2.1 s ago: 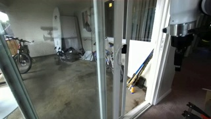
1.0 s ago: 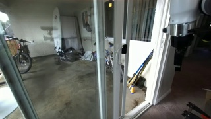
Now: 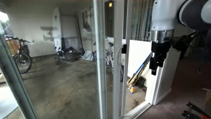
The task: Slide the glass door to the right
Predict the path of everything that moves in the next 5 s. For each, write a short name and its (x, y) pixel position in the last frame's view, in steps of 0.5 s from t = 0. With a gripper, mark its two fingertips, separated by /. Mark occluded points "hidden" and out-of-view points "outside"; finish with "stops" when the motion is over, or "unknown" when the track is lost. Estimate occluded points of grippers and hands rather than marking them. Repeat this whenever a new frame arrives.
gripper: (160, 67)/(154, 74) (149, 68)/(140, 73) (136, 61)/(127, 65) (131, 55)/(121, 58) (129, 54)/(119, 56) (125, 52)/(115, 52) (126, 48)/(116, 46) (131, 44)/(121, 43) (132, 42)/(122, 42) (129, 46)/(119, 46) (130, 47)/(120, 47)

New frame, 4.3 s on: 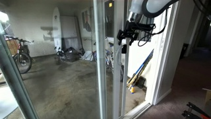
white-framed sliding glass door: (61, 59) (61, 59) (61, 59) (61, 59) (64, 59) (65, 59) (66, 59) stops
gripper: (130, 45)/(120, 45) (129, 48)/(120, 48) (130, 47)/(120, 47) (130, 48)/(121, 47) (133, 48)/(125, 47) (137, 48)/(128, 46) (141, 47)/(132, 45) (143, 46)/(135, 44) (143, 46)/(135, 44) (142, 47)/(134, 45) (142, 48)/(134, 46)

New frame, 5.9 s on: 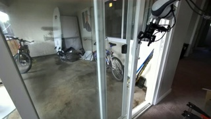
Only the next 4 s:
white-framed sliding glass door: (72, 58) (80, 57) (94, 57) (105, 57) (117, 57) (123, 56) stops
gripper: (148, 46)/(139, 44) (153, 45)/(144, 43) (158, 44)/(150, 42) (162, 44)/(154, 41) (166, 43)/(159, 40) (172, 42)/(164, 40) (182, 47)/(173, 45) (180, 50)/(172, 50) (177, 53)/(170, 53)

